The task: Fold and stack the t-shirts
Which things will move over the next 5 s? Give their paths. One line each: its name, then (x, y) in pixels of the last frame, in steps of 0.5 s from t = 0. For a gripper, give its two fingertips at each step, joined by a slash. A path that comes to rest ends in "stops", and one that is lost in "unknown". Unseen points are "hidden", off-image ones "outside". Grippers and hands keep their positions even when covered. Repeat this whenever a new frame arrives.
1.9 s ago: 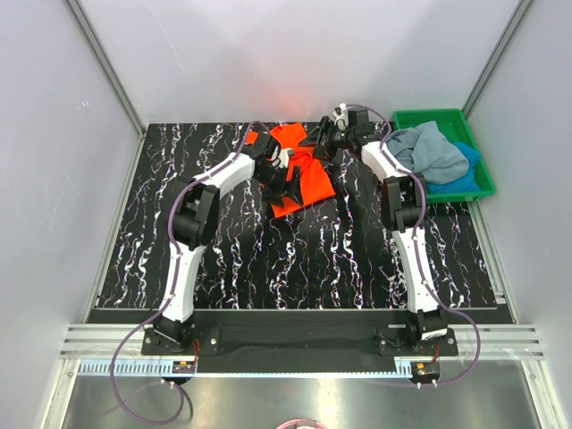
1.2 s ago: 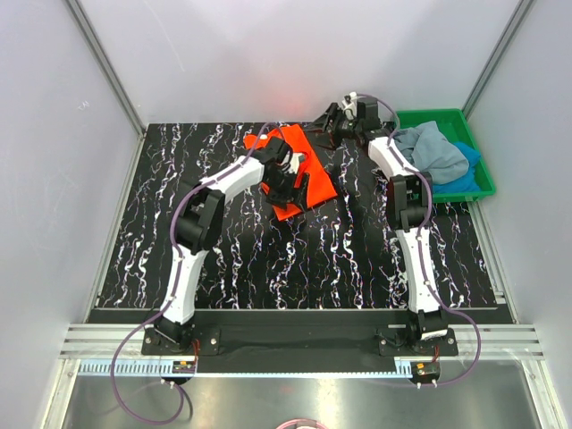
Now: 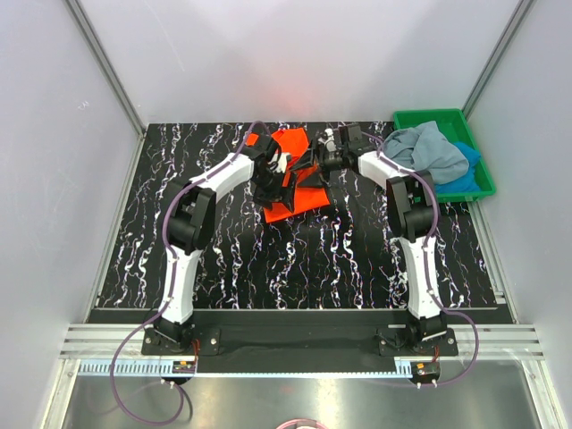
orange t-shirt: (291, 174) (292, 175) (294, 177) (295, 177) (302, 174) (303, 177) (303, 178) stops
robot's left gripper: (273, 209)/(293, 211) (273, 208)/(294, 209) (277, 194)/(295, 192) (282, 203)/(300, 200) (284, 187)/(302, 184) (278, 152)/(296, 151) (274, 167)/(292, 162) (285, 188)/(301, 181) (291, 168)/(308, 163) (294, 150)/(311, 147) (294, 188)/(310, 181)
robot's right gripper: (290, 172)/(298, 185) (290, 179)/(298, 193) (299, 187)/(308, 201) (300, 190)/(309, 203) (303, 190)/(312, 203) (302, 197)/(313, 209) stops

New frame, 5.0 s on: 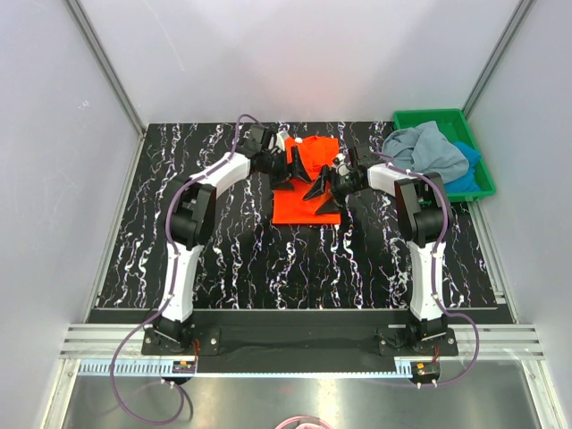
robot's left gripper: (295, 189)/(311, 182) (302, 181)/(318, 174) (297, 133)/(315, 132) (286, 173)/(302, 167) (297, 185)/(311, 177) (301, 157)/(316, 151) (272, 156)/(292, 151) (251, 218)/(269, 213) (258, 227)/(276, 220) (276, 223)/(293, 218) (278, 229)/(286, 226)
robot's right gripper: (304, 201)/(315, 213) (304, 200)/(315, 212) (305, 201)/(316, 214) (305, 201)/(316, 213) (305, 201)/(316, 213) (306, 205)/(318, 217) (313, 173)/(328, 179) (345, 201)/(360, 209) (344, 220)/(357, 228) (333, 218)/(342, 223) (335, 222)/(336, 223)

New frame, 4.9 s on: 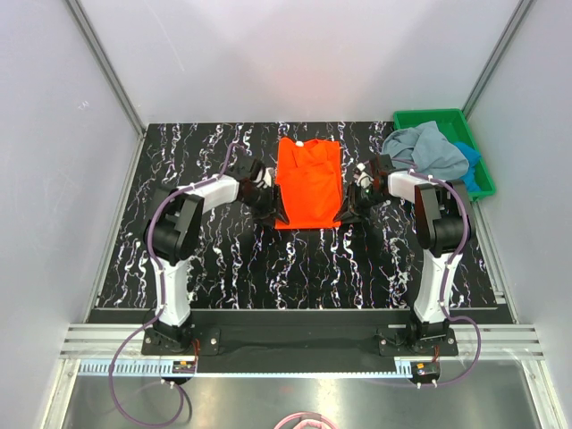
orange t-shirt: (308, 184) (308, 188) (307, 188) (307, 185) (307, 181) (309, 173) (312, 163) (312, 163) (310, 169) (314, 182) (314, 183)
robot's left gripper: (278, 226)/(289, 223) (280, 231)/(280, 231) (278, 209)/(278, 209) (274, 196)/(274, 196) (281, 173)/(281, 173) (267, 145)/(285, 142) (272, 147)/(291, 144) (299, 169)/(315, 163) (295, 182)/(311, 173) (284, 218)/(299, 205) (285, 180)/(301, 172)
robot's right gripper: (334, 221)/(336, 222) (337, 222)/(337, 222) (341, 214)/(341, 214) (340, 194)/(340, 194) (333, 178)/(333, 178) (333, 151)/(336, 152) (333, 142)/(349, 147) (319, 145)/(328, 155) (317, 165)/(326, 177) (321, 179)/(331, 192) (324, 158)/(337, 164)

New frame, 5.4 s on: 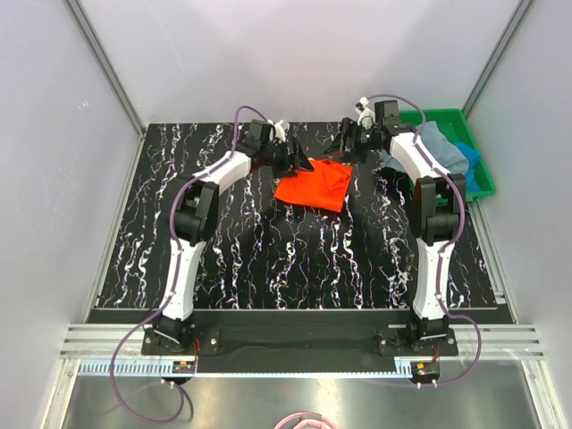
orange t-shirt: (314, 184) (309, 185) (291, 198) (297, 209) (296, 210) (296, 210) (295, 207) (296, 205) stops
robot's left gripper: (298, 175)/(313, 169) (293, 193)/(311, 186) (277, 209)/(298, 204) (282, 218)/(304, 216) (280, 217)/(303, 215) (280, 216)/(302, 215) (282, 217)/(304, 216) (283, 203)/(308, 206) (242, 181)/(267, 177) (254, 198)/(275, 191) (265, 194)/(280, 188)
robot's right gripper: (325, 155)/(338, 161) (325, 160)/(339, 166) (331, 165)/(345, 169) (324, 183)/(334, 179) (324, 198)/(331, 191) (322, 209)/(326, 205) (322, 198)/(328, 193) (320, 189)/(327, 184) (314, 163)/(322, 158) (302, 189)/(308, 189) (301, 194)/(308, 196)

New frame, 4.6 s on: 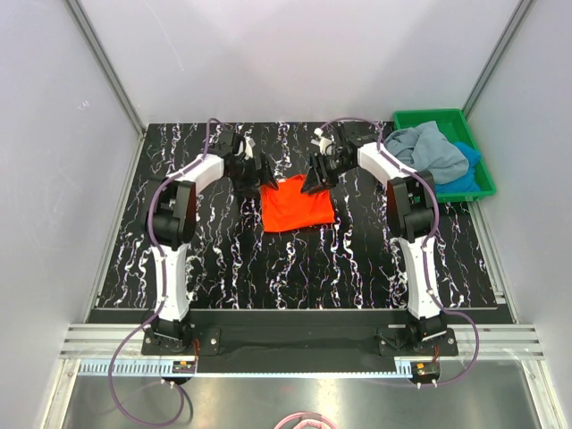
orange t-shirt: (297, 203) (297, 203) (294, 204) (251, 187) (218, 184) (179, 180) (160, 174) (156, 171) stops
robot's left gripper: (256, 196)/(278, 188) (268, 195)/(279, 190) (267, 195)/(267, 195) (229, 173)/(229, 173) (194, 168)/(195, 168) (154, 169)/(155, 170) (136, 160)/(137, 160) (132, 155)/(145, 158) (143, 133)/(171, 137) (212, 132)/(243, 138) (225, 175)/(253, 182)
robot's right gripper: (302, 192)/(308, 193) (301, 195)/(307, 196) (302, 193)/(309, 194) (326, 164)/(334, 165) (327, 172)/(335, 173) (329, 173)/(336, 174) (330, 178)/(337, 179) (331, 180)/(339, 182) (335, 175)/(349, 176) (384, 156)/(414, 157) (404, 171)/(436, 171)

